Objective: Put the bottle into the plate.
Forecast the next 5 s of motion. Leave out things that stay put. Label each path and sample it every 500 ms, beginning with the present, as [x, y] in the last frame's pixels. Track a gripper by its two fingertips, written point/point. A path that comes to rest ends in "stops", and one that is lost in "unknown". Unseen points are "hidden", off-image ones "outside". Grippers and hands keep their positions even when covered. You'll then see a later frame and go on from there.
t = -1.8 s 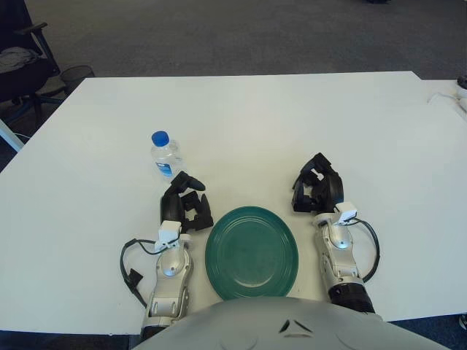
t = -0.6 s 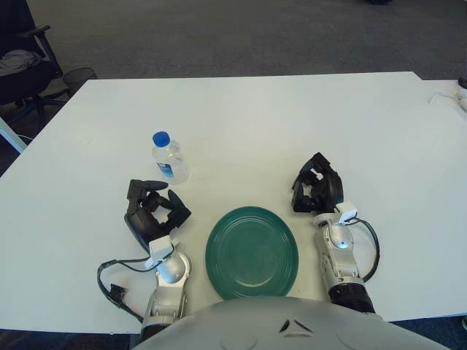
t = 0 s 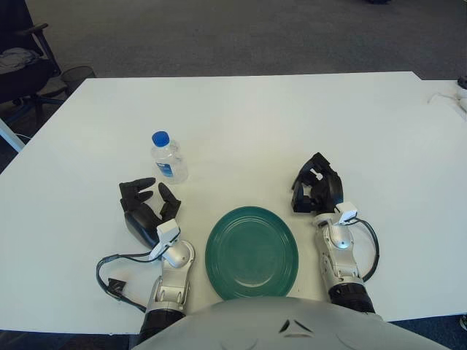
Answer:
clear plastic bottle with blue cap: [169, 159] [170, 157] [171, 156] [171, 155] [169, 156] [169, 156] [169, 156] [169, 155] [171, 152] [173, 149] [174, 148]
left gripper: [161, 184]/[155, 179] [177, 180]/[155, 168] [193, 177]/[156, 157] [199, 177]/[153, 154] [196, 174]/[147, 153] [192, 168]/[142, 150] [189, 163]/[136, 149] [191, 157]/[141, 142] [193, 152]/[147, 136] [195, 150]/[153, 132] [194, 148]/[156, 130]

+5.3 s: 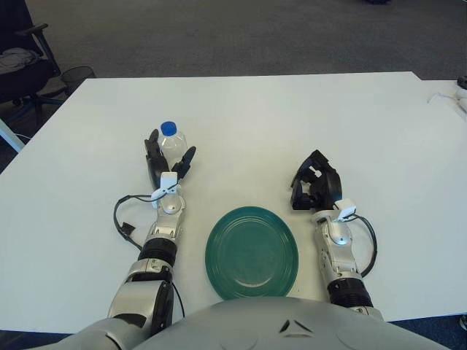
clear plastic bottle with blue cap: [174, 147] [174, 147] [176, 147] [179, 146] [182, 146] [183, 147] [185, 148] [184, 133] [183, 119] [204, 117] [236, 160]
left gripper: [194, 147]/[157, 130] [195, 147]/[160, 130] [196, 150]/[163, 132] [197, 152]/[167, 134] [197, 154]/[170, 136] [197, 154]/[172, 136] [198, 155]/[173, 136] [198, 143]/[173, 121] [198, 131]/[173, 105] [220, 133]/[189, 93] [242, 178]/[238, 142]

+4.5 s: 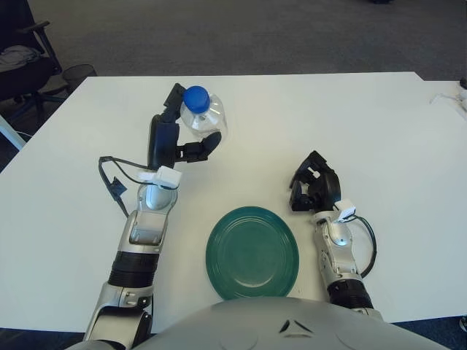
clear plastic bottle with blue cap: [204, 117] [236, 160] [264, 201] [267, 225] [261, 235] [257, 238] [255, 240] [261, 236] [261, 234] [267, 232] [273, 230]
green plate: [252, 254] [252, 254] [252, 253] [255, 247] [258, 243] stops
left gripper: [220, 133]/[189, 93] [242, 178]/[238, 142] [258, 218]/[278, 185] [251, 233]/[279, 208] [243, 238]/[274, 216] [239, 242]/[271, 221] [235, 246]/[269, 223] [240, 242]/[275, 218] [238, 237]/[274, 209] [239, 231]/[278, 195] [240, 226]/[282, 182]

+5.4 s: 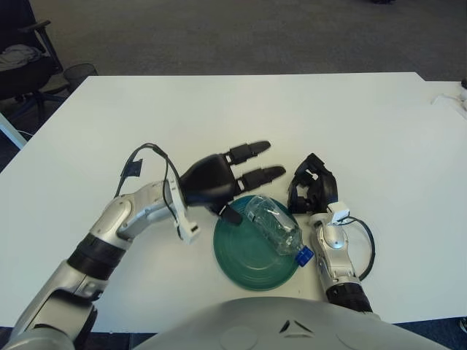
left gripper: [240, 222]/[285, 171] [219, 177]/[240, 131] [198, 133]/[195, 91] [196, 138]/[198, 109] [209, 163]/[213, 148] [213, 174]/[215, 162] [211, 174]/[212, 161] [206, 175]/[207, 162] stops

